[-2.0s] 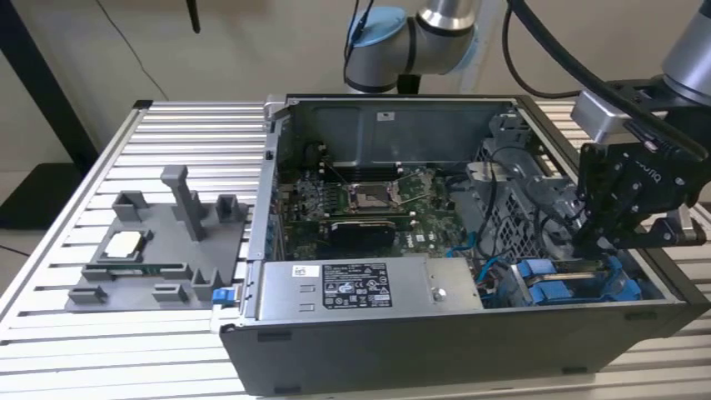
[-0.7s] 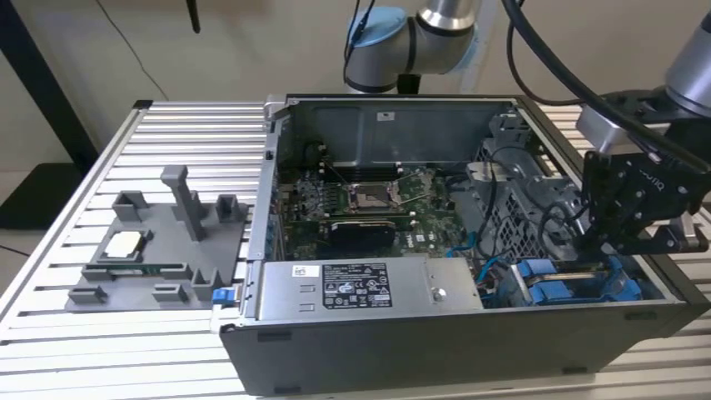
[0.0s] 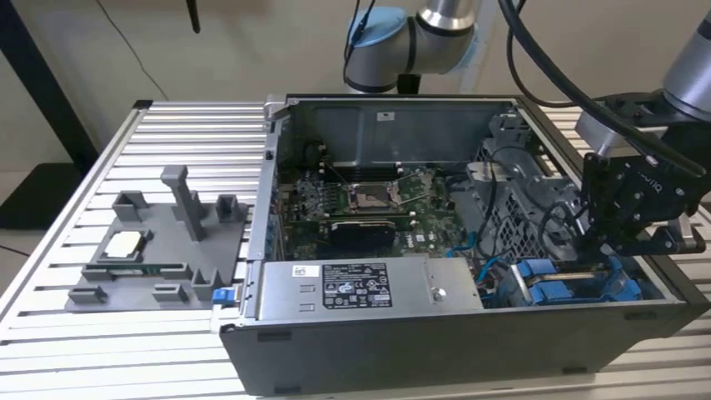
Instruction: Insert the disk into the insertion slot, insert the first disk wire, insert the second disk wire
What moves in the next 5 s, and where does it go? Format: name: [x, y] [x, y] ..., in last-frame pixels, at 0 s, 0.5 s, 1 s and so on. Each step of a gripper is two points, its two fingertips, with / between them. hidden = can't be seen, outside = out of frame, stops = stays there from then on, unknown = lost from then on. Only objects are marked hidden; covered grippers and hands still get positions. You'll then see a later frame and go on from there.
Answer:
gripper: [587, 252]/[592, 259] [588, 252]/[593, 259] [589, 252]/[594, 259] [586, 256]/[591, 263] [584, 255]/[591, 264] [594, 239]/[603, 251] [600, 230]/[610, 243] [602, 228]/[612, 240] stops

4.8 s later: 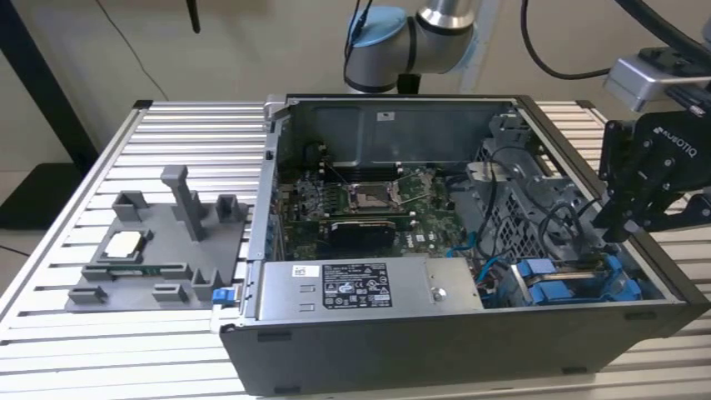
gripper: [603, 226]/[613, 239] [609, 226]/[620, 238] [615, 225]/[625, 238] [618, 225]/[628, 238] [619, 225]/[630, 237] [623, 218]/[635, 230] [627, 213]/[638, 225] [628, 213]/[639, 225] [634, 212]/[645, 225] [631, 207]/[642, 220] [625, 199]/[634, 212]

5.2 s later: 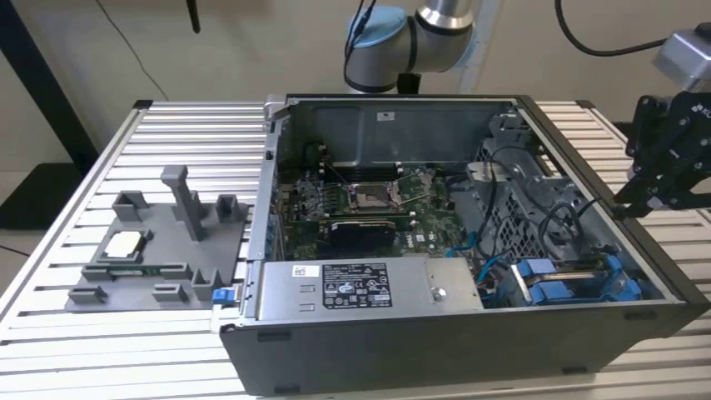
black disk cable: [571, 217] [571, 217] [571, 217] [570, 215] [568, 213] [567, 213] [566, 212] [563, 210] [558, 207] [553, 205] [545, 204]
gripper: [624, 201]/[633, 213] [620, 204]/[630, 217] [617, 207]/[626, 219] [614, 203]/[622, 215] [616, 207]/[619, 211] [616, 207]/[619, 211] [615, 207]/[618, 211] [608, 206]/[611, 211] [600, 204]/[603, 209] [589, 203]/[592, 208] [576, 204]/[579, 209]

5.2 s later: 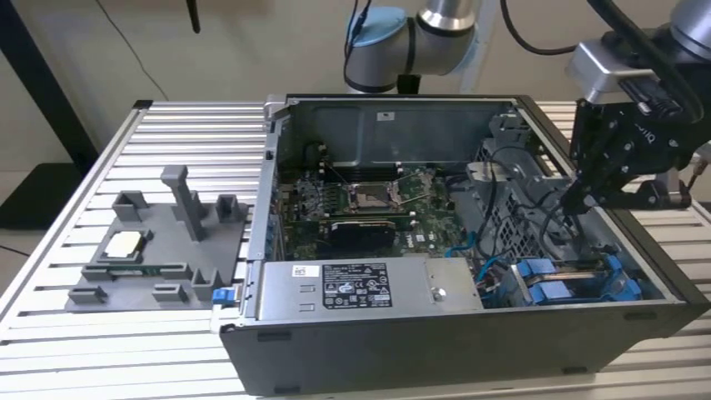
black disk cable: [542, 203] [541, 204] [539, 206] [538, 207] [537, 208] [540, 211] [544, 215] stops
gripper: [571, 204]/[574, 209] [568, 205]/[571, 210] [567, 205]/[570, 210] [563, 209]/[565, 213] [563, 215]/[565, 220] [568, 226]/[571, 231] [572, 231]/[575, 236] [572, 231]/[575, 237] [572, 233]/[575, 238] stops

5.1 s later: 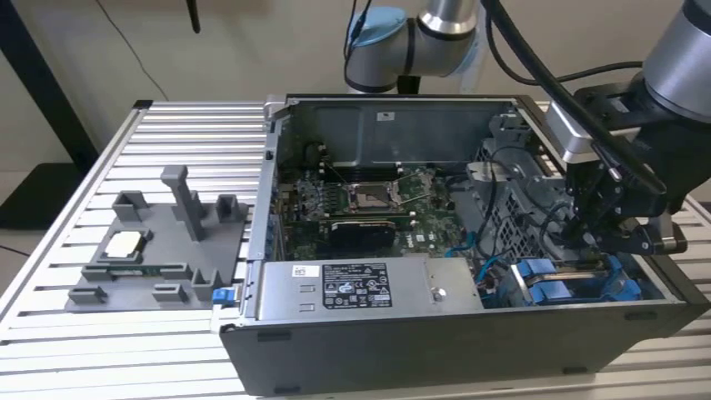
gripper: [573, 238]/[576, 243] [573, 238]/[576, 243] [573, 239]/[576, 244] [573, 241]/[576, 246] [576, 243]/[579, 248] [574, 247]/[577, 252] [574, 250]/[577, 255] stops

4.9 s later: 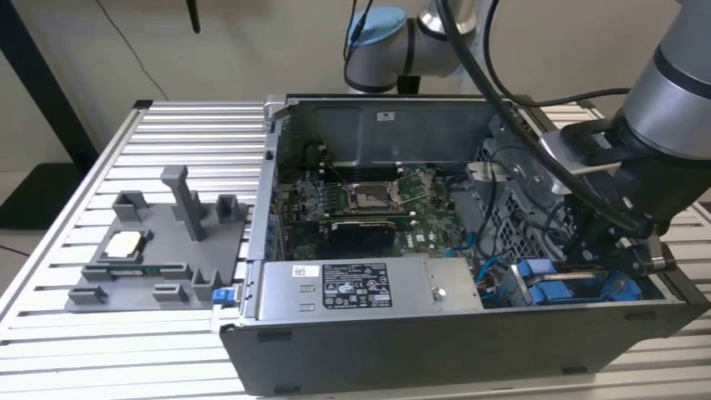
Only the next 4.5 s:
gripper: [575, 254]/[578, 259] [575, 255]/[577, 260] [573, 256]/[577, 262] [577, 247]/[583, 258] [577, 245]/[584, 257] [578, 245]/[585, 257] [577, 246]/[583, 258] [576, 244]/[583, 256] [578, 239]/[585, 250] [580, 236]/[587, 248]

